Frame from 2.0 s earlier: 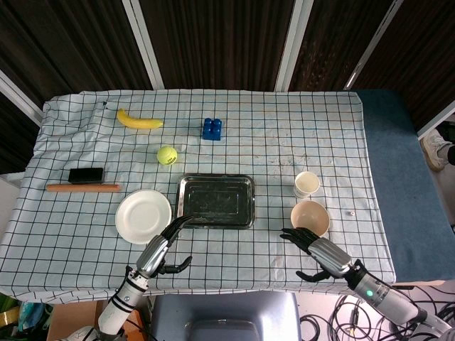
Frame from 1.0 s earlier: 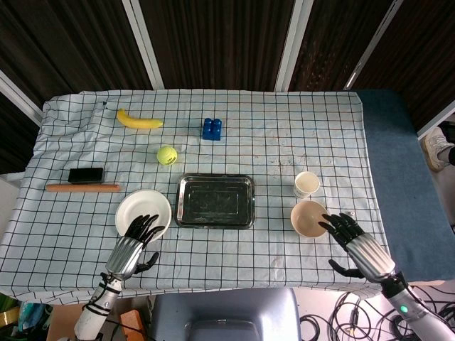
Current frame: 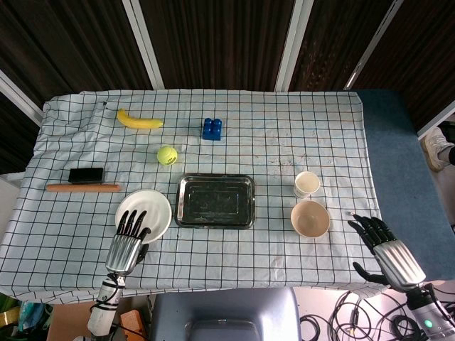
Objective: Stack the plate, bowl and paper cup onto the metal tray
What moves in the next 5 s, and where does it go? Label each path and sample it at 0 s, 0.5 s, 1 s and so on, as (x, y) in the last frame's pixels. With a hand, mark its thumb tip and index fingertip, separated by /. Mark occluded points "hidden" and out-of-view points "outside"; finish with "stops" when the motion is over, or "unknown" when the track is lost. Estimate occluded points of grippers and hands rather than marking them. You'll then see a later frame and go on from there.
white paper plate: (144, 217) (142, 214) (141, 209) (139, 207) (143, 195) (202, 198) (216, 199) (216, 199) (211, 202) (194, 204) (192, 204)
left robot hand: (147, 243)/(149, 231) (144, 239)/(144, 234) (137, 233)/(137, 229) (132, 228)/(132, 224) (133, 222)/(132, 217) (185, 223)/(187, 218) (200, 220)/(202, 215) (201, 219)/(208, 201) (190, 216)/(196, 187) (169, 212)/(176, 179) (166, 209)/(175, 177)
right robot hand: (354, 264)/(348, 222) (354, 266)/(348, 224) (354, 266)/(348, 225) (353, 266)/(347, 225) (351, 268)/(344, 227) (361, 259)/(360, 216) (386, 248)/(393, 203) (388, 246)/(396, 201) (382, 250)/(388, 205) (378, 252)/(382, 208) (378, 253)/(382, 209)

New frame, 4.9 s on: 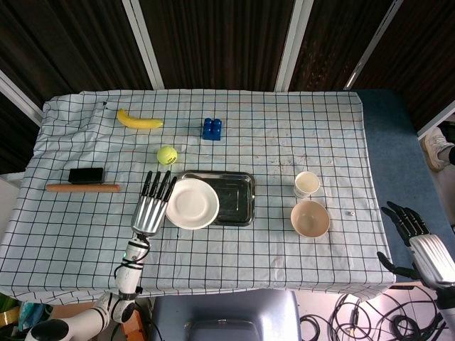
white paper plate: (192, 204) (192, 203) (192, 203) (192, 203) (192, 203) (192, 203) (199, 201) (209, 200) stops
left robot hand: (167, 210)/(176, 178) (162, 209)/(171, 175) (106, 226)/(103, 191) (76, 240)/(64, 204) (61, 246)/(45, 209) (54, 246)/(35, 210) (54, 246)/(36, 210) (57, 245)/(39, 209) stops
right robot hand: (378, 253)/(382, 209) (378, 256)/(381, 212) (336, 255)/(331, 215) (277, 241)/(272, 212) (214, 238)/(203, 219) (185, 240)/(170, 224) (188, 233)/(175, 220) (198, 227)/(187, 212) (200, 232)/(187, 217) (264, 238)/(248, 219) (300, 240)/(286, 220)

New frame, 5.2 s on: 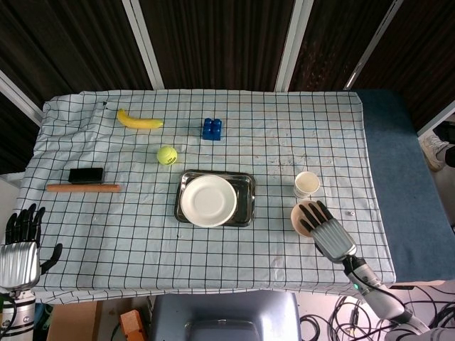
beige bowl: (310, 219) (309, 219) (307, 213) (293, 207) (237, 187) (211, 191) (205, 195) stops
right robot hand: (315, 241)/(301, 221) (316, 237)/(310, 225) (314, 231)/(310, 222) (303, 224)/(299, 215) (247, 203)/(242, 195) (218, 207)/(213, 198) (214, 211)/(207, 200) (229, 209)/(218, 192) (297, 206)/(287, 184) (325, 204)/(318, 183) (314, 198)/(311, 183)

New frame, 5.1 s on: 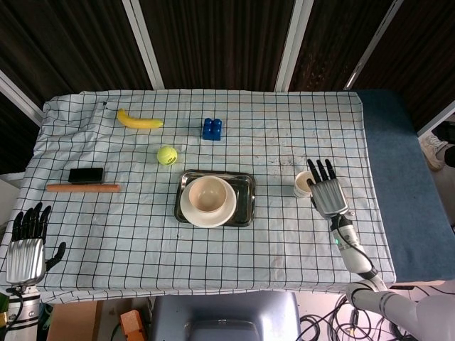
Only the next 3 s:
white paper cup: (306, 184) (310, 180) (281, 171) (230, 178) (212, 189) (207, 193) (207, 193)
right robot hand: (312, 197)/(309, 183) (311, 191)/(309, 182) (282, 184)/(281, 174) (231, 191)/(228, 181) (213, 200)/(209, 190) (211, 204)/(206, 192) (219, 203)/(210, 184)

